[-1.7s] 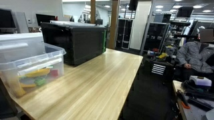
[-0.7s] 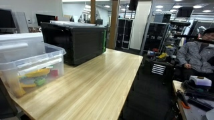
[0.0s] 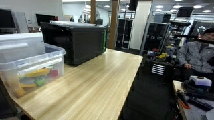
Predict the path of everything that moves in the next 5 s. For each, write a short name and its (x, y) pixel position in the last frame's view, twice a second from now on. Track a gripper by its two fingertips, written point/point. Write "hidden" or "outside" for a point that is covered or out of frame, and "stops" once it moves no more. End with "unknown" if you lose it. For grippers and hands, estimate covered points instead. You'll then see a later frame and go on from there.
gripper: (132, 10)/(114, 1) (132, 10)/(114, 1) (132, 10)/(114, 1) (132, 10)/(114, 1) (132, 10)/(114, 1) (132, 10)/(114, 1) (132, 10)/(114, 1) (132, 10)/(114, 1) (131, 18)/(116, 13) (127, 28)/(124, 28) (137, 37)/(135, 37)

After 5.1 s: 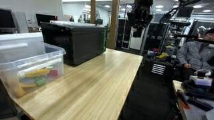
gripper: (138, 38)/(135, 38) (138, 35)/(126, 35) (138, 34)/(125, 34) (138, 34)/(125, 34) (141, 37)/(128, 38) (145, 39)/(134, 42) (143, 39)/(133, 42) (134, 36)/(125, 38) (129, 35)/(122, 37) (128, 35)/(121, 37) (130, 37)/(125, 39)

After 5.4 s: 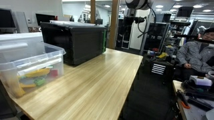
gripper: (126, 38)/(121, 39) (118, 34)/(114, 36) (115, 33)/(111, 35) (110, 32)/(106, 34) (106, 31)/(102, 33) (105, 34)/(102, 35) (106, 35)/(105, 35) stops

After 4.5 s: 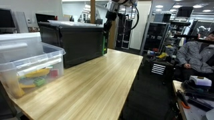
clear plastic bin of toys: (30, 68) (28, 69) (26, 70) stops
gripper: (105, 36)/(105, 36) (105, 36)/(105, 36) (104, 37)/(104, 38) (105, 37)/(105, 38) (113, 41)/(113, 41) (117, 41)/(117, 41) (118, 40)/(117, 41) (115, 38)/(114, 38) (112, 37)/(111, 38) (112, 37)/(111, 38) (117, 37)/(116, 37)

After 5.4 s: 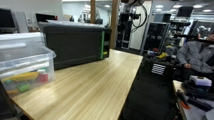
gripper: (120, 36)/(119, 37) (113, 36)/(113, 36) (116, 35)/(115, 35) (115, 37)/(114, 37) (115, 37)/(115, 37) (112, 35)/(111, 35) (112, 35)/(111, 35) (116, 35)/(115, 35) (116, 36)/(115, 36) (113, 38)/(113, 38) (116, 37)/(116, 37)

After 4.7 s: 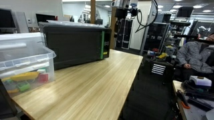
gripper: (116, 37)/(115, 38) (115, 37)/(115, 37) (112, 36)/(112, 37) (106, 34)/(104, 36) (103, 34)/(100, 36) (103, 34)/(101, 35) (103, 34)/(102, 35) (103, 34)/(102, 35) (103, 34)/(102, 35) (106, 36)/(106, 36) (109, 36)/(109, 37)

